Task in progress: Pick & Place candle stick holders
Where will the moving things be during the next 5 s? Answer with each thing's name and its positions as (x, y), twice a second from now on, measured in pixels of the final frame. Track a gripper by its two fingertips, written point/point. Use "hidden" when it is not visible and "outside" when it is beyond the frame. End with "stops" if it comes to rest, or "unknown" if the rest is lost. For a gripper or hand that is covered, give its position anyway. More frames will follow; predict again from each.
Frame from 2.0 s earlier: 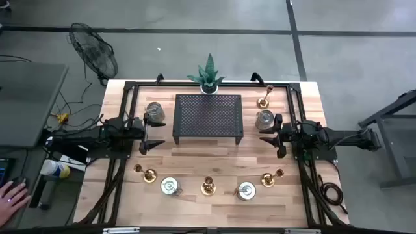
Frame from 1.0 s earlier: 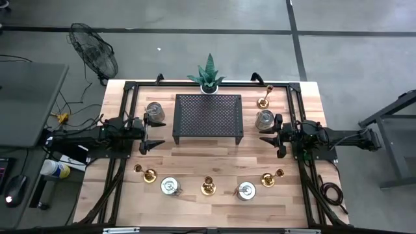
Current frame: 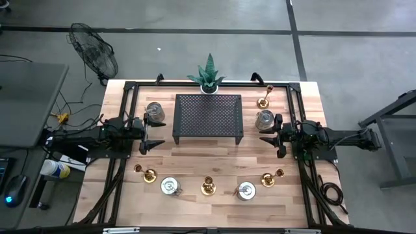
robot's right gripper: (259, 137)/(259, 132) (259, 137)/(259, 132) (259, 137)/(259, 132) (259, 137)/(259, 132) (259, 133)/(259, 129) (262, 128)/(262, 123) (271, 105)/(275, 102) (272, 99)/(276, 97) (267, 95)/(273, 93) (264, 98)/(271, 95) (265, 101)/(274, 98)

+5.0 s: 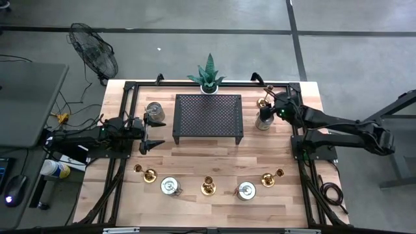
brass candlestick: (265, 98) (265, 98) (265, 98) (265, 98) (265, 98) (265, 98) (265, 98) (265, 98) (265, 98) (260, 93) (255, 89)
robot's right gripper: (265, 101)/(274, 98) (263, 97)/(272, 94) (264, 93)/(273, 92) (262, 90)/(272, 89) (262, 91)/(271, 90) (262, 91)/(270, 90) (265, 91)/(268, 90) (266, 91)/(267, 90) (264, 89)/(265, 89) (256, 84)/(257, 84) (252, 79)/(253, 79)

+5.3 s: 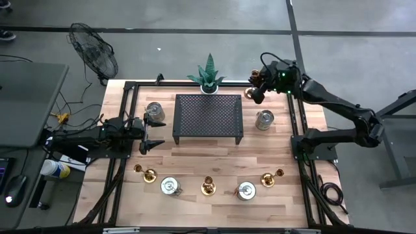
brass candlestick: (252, 86) (240, 90) (234, 93) stops
robot's right gripper: (248, 80)/(249, 78) (236, 83)/(236, 82) (229, 87)/(230, 86) (230, 89)/(230, 87) (229, 88)/(230, 86) (230, 88)/(231, 87) (231, 88)/(231, 87) (230, 89)/(232, 85) (233, 90)/(237, 83) (246, 101)/(250, 95) (270, 109)/(277, 106)

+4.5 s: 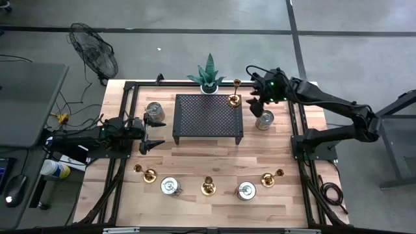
robot's right gripper: (246, 101)/(250, 95) (270, 109)/(277, 106) (274, 116)/(282, 113) (271, 121)/(279, 119) (273, 120)/(281, 118) (272, 121)/(279, 119) (274, 119)/(277, 118) stops

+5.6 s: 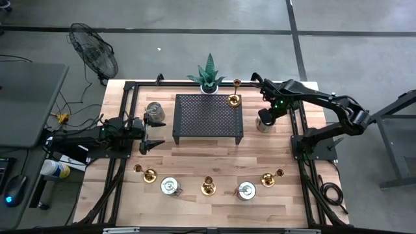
robot's right gripper: (274, 118)/(274, 118) (275, 119)/(275, 119) (275, 119)/(275, 119) (275, 119)/(275, 119) (274, 123)/(277, 121) (270, 125)/(278, 114) (268, 129)/(273, 115) (267, 130)/(272, 116) (266, 132)/(270, 118) (266, 134)/(269, 120) (262, 132)/(268, 120)

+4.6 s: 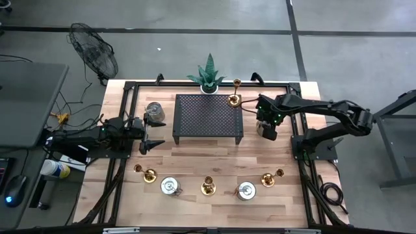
glass and silver candle holder: (266, 126) (266, 126) (266, 126) (265, 126) (267, 127) (269, 128) (273, 128) (274, 128) (265, 127) (250, 127) (231, 125)
robot's right gripper: (266, 134)/(269, 121) (262, 133)/(268, 120) (261, 133)/(268, 120) (262, 132)/(267, 121) (262, 131)/(269, 122) (264, 131)/(274, 124) (268, 132)/(279, 126) (270, 132)/(280, 123) (260, 129)/(269, 119) (245, 131)/(254, 119) (228, 129)/(234, 115)

